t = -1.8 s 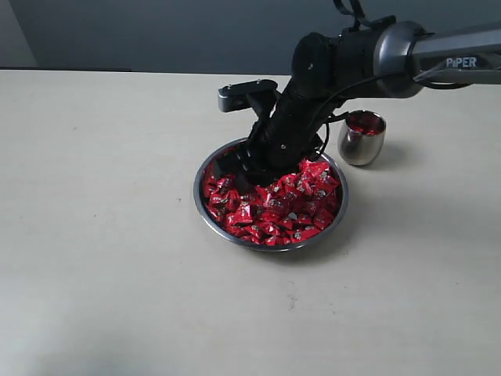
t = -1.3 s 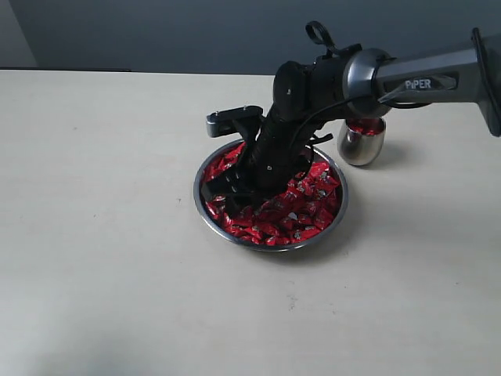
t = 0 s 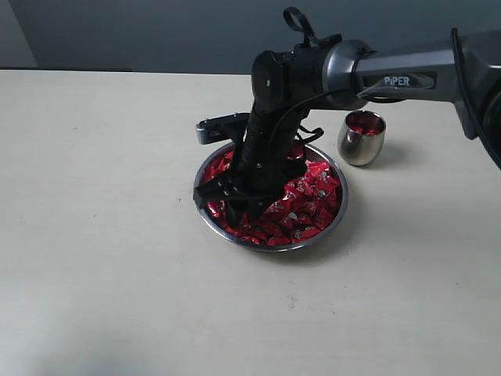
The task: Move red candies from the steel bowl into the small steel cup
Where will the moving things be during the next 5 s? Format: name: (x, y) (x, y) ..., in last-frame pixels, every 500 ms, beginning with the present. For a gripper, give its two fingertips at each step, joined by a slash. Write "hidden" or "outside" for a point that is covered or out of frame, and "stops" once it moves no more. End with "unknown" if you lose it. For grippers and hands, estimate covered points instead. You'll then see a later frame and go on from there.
robot's right gripper: (227, 227)/(250, 219) (220, 228)/(242, 220) (226, 225)/(243, 218) (230, 211)/(240, 207) (247, 212)/(257, 207) (324, 128)/(334, 124) (377, 87)/(388, 84) (362, 106)/(372, 104) (364, 119)/(374, 117) (356, 120)/(380, 115) (311, 114)/(333, 113)

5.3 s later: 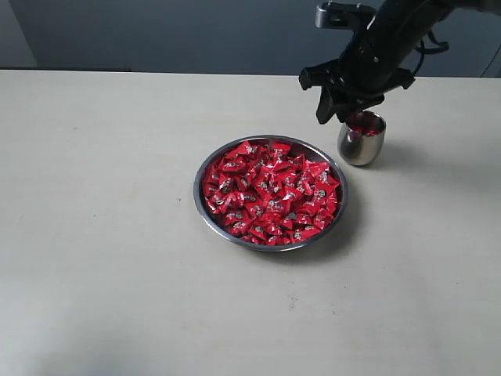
red wrapped candy: (275, 206) (275, 206) (275, 206) (275, 206) (275, 206) (275, 206) hidden hidden hidden (275, 193) (313, 159)
robot's right gripper: (317, 120)/(338, 119) (307, 154)/(328, 153) (280, 185)/(299, 181) (265, 189)/(281, 179) (273, 195)/(286, 182) (267, 197)/(276, 180) (270, 211)/(279, 194) (268, 214)/(278, 197) (270, 214)/(277, 204) (270, 193)/(277, 183) (296, 166)/(308, 159)

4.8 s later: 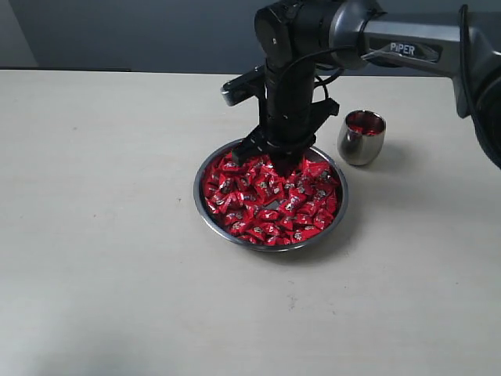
red wrapped candy: (287, 175) (352, 133) (372, 111) (373, 108) (364, 117) (359, 121) stops
robot's right gripper: (277, 175)/(289, 168) (338, 135)/(352, 131) (381, 83)/(395, 80) (361, 108)/(374, 107) (357, 111)/(379, 109) (315, 92)/(333, 94) (258, 125)/(277, 119) (277, 181)/(295, 174) (291, 206)/(311, 200) (283, 205)/(303, 200) (264, 199)/(285, 202)

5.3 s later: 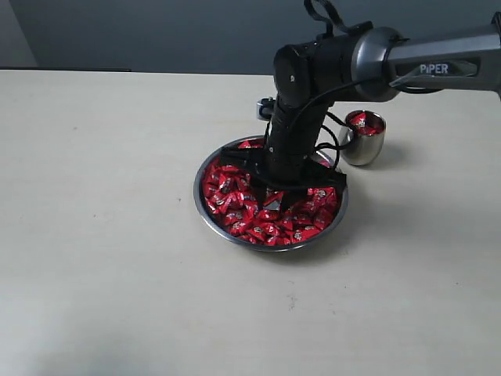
red wrapped candy: (294, 204) (294, 204) (294, 203) (285, 201) (290, 196) (292, 199) (293, 201) (291, 191) (291, 171) (315, 151) (373, 94)
robot's right gripper: (259, 206)/(281, 211) (268, 186)/(272, 187) (262, 191)/(289, 200) (270, 209)/(295, 217) (278, 200)/(303, 209) (276, 200)/(300, 208) (287, 204)/(305, 208) (280, 184)/(293, 187) (285, 180)/(298, 182) (299, 156)/(313, 155) (369, 75)/(383, 74)

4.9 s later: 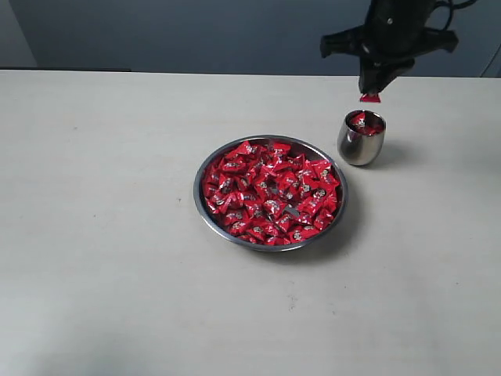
red wrapped candy: (370, 95) (380, 94) (376, 111) (374, 122) (372, 128) hidden hidden hidden hidden (372, 128) (372, 128)
robot's right gripper: (361, 91)/(375, 90) (370, 97)/(382, 96) (367, 108)/(379, 107) (363, 118)/(379, 117) (333, 103)/(350, 105) (306, 146)/(323, 143) (301, 175)/(317, 171) (299, 180)/(314, 175) (297, 190)/(312, 184) (297, 191)/(303, 188) (300, 184)/(300, 184)

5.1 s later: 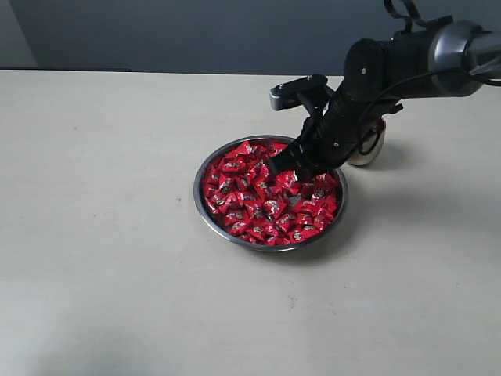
red wrapped candy: (307, 181) (337, 146) (368, 111) (378, 104) (376, 116) (374, 123) stops
robot's right gripper: (299, 177)/(300, 177) (326, 118)/(326, 118) (384, 79)/(384, 78) (381, 111)/(381, 111) (374, 119)/(378, 118) (362, 117)/(383, 110) (296, 116)/(316, 115) (283, 182)/(299, 179) (277, 188)/(292, 183) (279, 200)/(294, 195) (286, 196)/(287, 196)

